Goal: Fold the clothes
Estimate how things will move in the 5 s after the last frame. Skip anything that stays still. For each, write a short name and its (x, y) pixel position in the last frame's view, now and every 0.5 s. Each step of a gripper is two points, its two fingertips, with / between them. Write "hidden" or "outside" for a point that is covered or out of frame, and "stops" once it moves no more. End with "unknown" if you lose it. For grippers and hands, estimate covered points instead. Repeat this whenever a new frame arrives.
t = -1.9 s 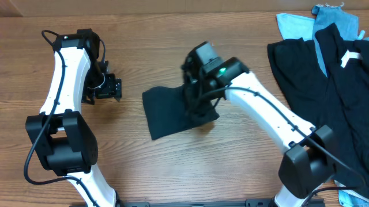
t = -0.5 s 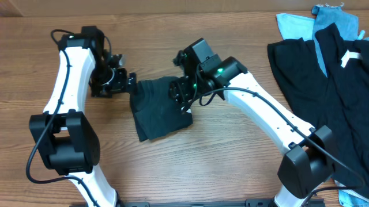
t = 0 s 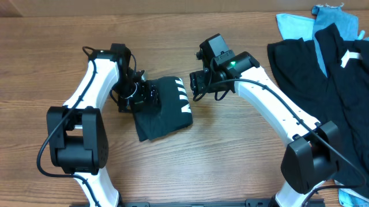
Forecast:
folded black shirt with white lettering: (161, 108) (160, 110) (145, 113) (130, 114) (130, 114) (129, 116) (130, 116) (130, 117) (129, 116) (127, 115) (132, 123)
robot's left gripper: (137, 111)/(159, 105) (149, 118)/(149, 118) (126, 117)/(127, 117) (108, 115)/(113, 114) (108, 115)/(112, 114) (99, 113)/(109, 111) (110, 85)/(126, 83) (145, 93)/(152, 92) (127, 76)/(141, 71) (105, 67)/(125, 80) (120, 116)/(131, 114)
robot's right gripper: (193, 89)/(210, 85) (193, 89)/(210, 86) (195, 90)/(212, 87) (169, 91)/(172, 90) (143, 107)/(146, 106) (144, 113)/(149, 113) (198, 85)/(208, 86) (225, 86)/(236, 86) (225, 87)/(237, 88) (223, 94)/(234, 94) (223, 94)/(234, 94)

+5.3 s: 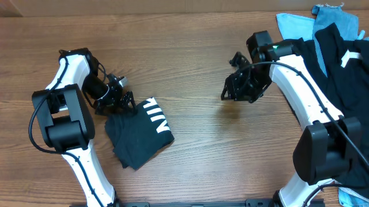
folded black shirt with white lettering: (138, 132) (138, 132) (140, 126) (140, 120) (136, 117) (131, 113) (56, 87) (40, 79) (35, 83) (29, 83) (25, 83)
robot's left gripper: (117, 116)/(137, 111) (113, 107)/(133, 106) (113, 107)/(133, 106) (115, 111)/(136, 109) (126, 109)/(141, 106) (122, 101)/(123, 101) (39, 83)/(40, 83) (11, 70)/(40, 60) (75, 62)/(99, 55) (50, 101)/(74, 90) (91, 81)/(115, 76)
robot's right gripper: (222, 100)/(233, 100) (189, 134)/(193, 132) (161, 146)/(165, 144) (173, 112)/(178, 111) (168, 117)/(173, 115) (202, 99)/(205, 98) (233, 87)/(237, 87) (234, 90)/(238, 90) (234, 91)/(238, 91) (235, 94)/(239, 94) (230, 64)/(255, 66)

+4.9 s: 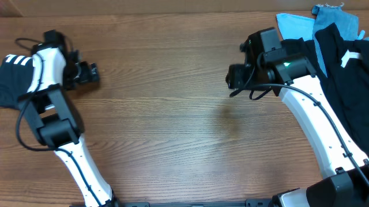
robot's left gripper: (75, 88)/(99, 80) (114, 84)/(138, 79) (90, 66)/(127, 69) (73, 141)/(111, 138) (73, 145)/(111, 141) (73, 145)/(111, 141) (73, 145)/(111, 141) (73, 145)/(111, 141) (73, 148)/(111, 144) (87, 133)/(120, 128) (89, 124)/(120, 119)
robot's right gripper: (227, 79)/(244, 80) (239, 61)/(265, 62) (275, 82)/(312, 81) (267, 121)/(300, 120) (269, 127)/(303, 125) (262, 130)/(292, 126) (257, 119)/(287, 114) stops

